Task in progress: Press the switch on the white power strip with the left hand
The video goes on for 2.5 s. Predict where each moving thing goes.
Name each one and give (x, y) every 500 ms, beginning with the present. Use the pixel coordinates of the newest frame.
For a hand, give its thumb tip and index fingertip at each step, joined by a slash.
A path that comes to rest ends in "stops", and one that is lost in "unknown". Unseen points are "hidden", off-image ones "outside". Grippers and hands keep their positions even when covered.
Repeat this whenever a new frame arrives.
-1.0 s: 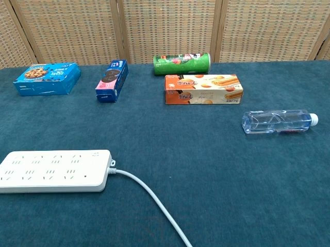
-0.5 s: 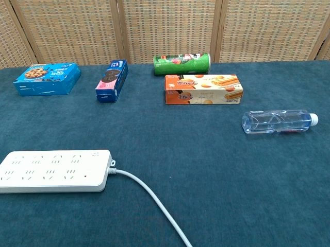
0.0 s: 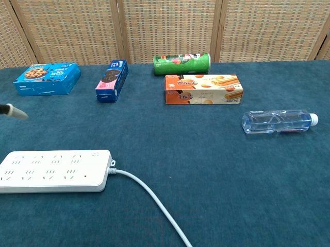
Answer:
left robot hand: (0, 130)/(27, 117) (39, 152)/(73, 144) (53, 166)/(87, 159) (57, 174)/(90, 166) (42, 144)/(79, 132) (17, 97)/(60, 82)

